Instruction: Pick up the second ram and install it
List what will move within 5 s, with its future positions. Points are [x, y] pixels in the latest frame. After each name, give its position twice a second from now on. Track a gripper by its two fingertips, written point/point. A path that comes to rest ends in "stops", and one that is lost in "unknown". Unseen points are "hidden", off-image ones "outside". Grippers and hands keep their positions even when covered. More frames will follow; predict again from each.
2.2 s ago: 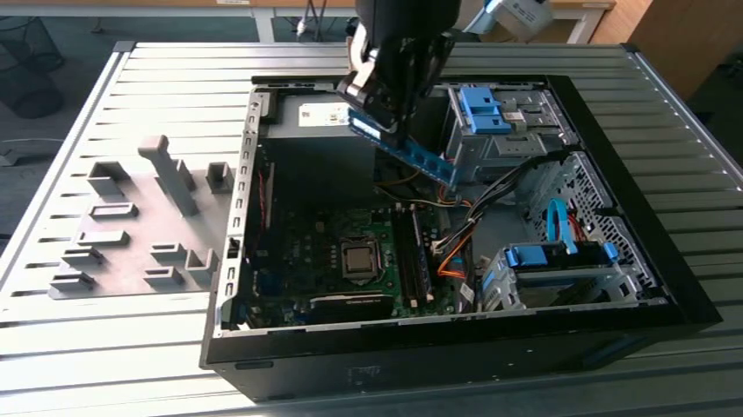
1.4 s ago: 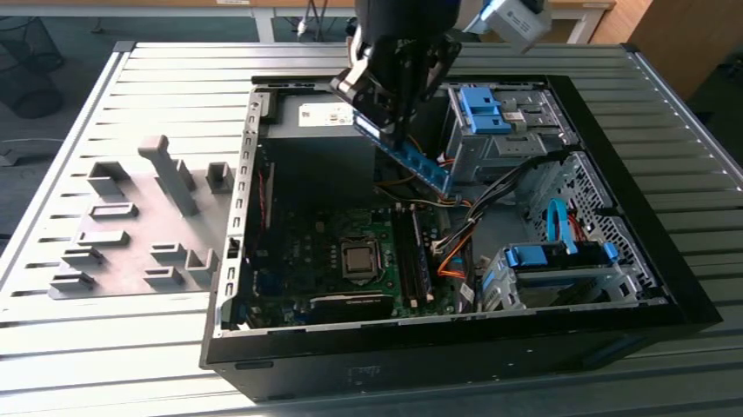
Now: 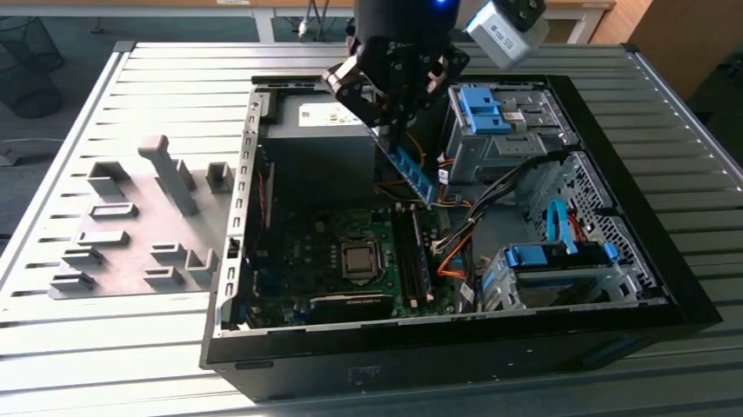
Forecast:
blue RAM stick: [398, 158] [397, 159] [394, 160] [392, 161] [391, 162] [394, 164] [399, 168] [405, 175] [409, 182] [411, 188] [411, 191]
gripper: [392, 155]/[388, 156] [391, 156]/[388, 157] [390, 157]/[387, 158] [390, 158]/[386, 158] [389, 158]/[386, 158] [390, 158]/[386, 159] [395, 161]/[392, 161] [402, 166]/[399, 167] [406, 174]/[403, 174] [409, 179]/[405, 179] [410, 183]/[406, 183]

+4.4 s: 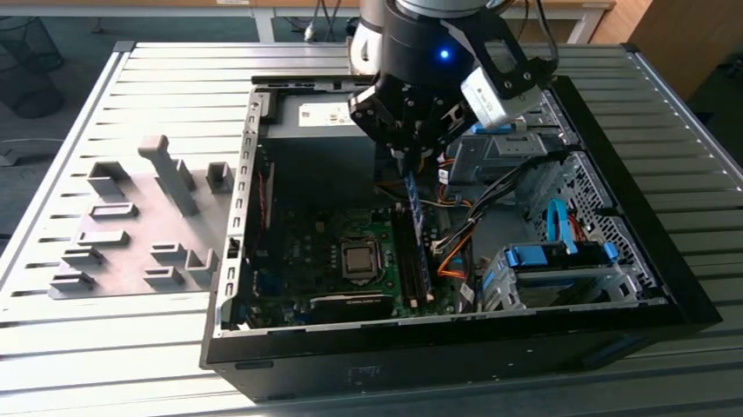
blue RAM stick: [411, 188] [411, 191] [411, 192] [411, 192] [411, 193] [410, 198] [410, 206] [410, 211] [409, 217] [408, 221] [407, 224]
gripper: [408, 178]/[405, 178] [410, 183]/[406, 183] [410, 183]/[406, 184] [410, 183]/[406, 184] [409, 184]/[406, 184] [408, 187]/[405, 188] [409, 198]/[405, 198] [408, 204]/[405, 204] [407, 208]/[404, 208] [406, 212]/[403, 213] [406, 216]/[403, 216]

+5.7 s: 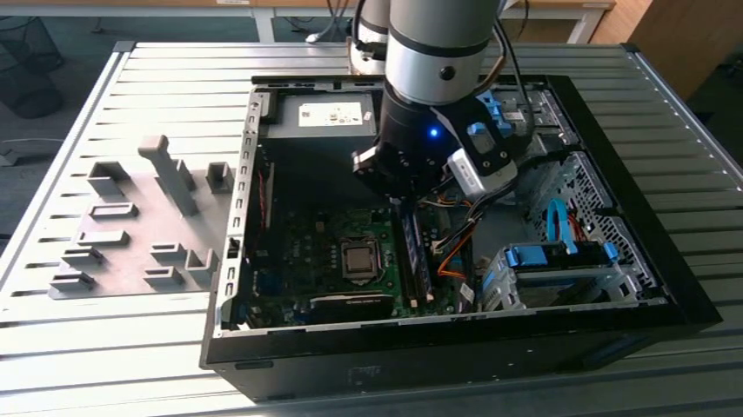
blue RAM stick: [407, 226] [407, 231] [406, 235] [406, 237] [405, 240] [405, 242] stops
gripper: [406, 218]/[402, 219] [406, 223]/[403, 223] [405, 228]/[402, 228] [405, 232]/[402, 232] [405, 232]/[402, 232] [405, 235]/[402, 235] [405, 239]/[402, 239] stops

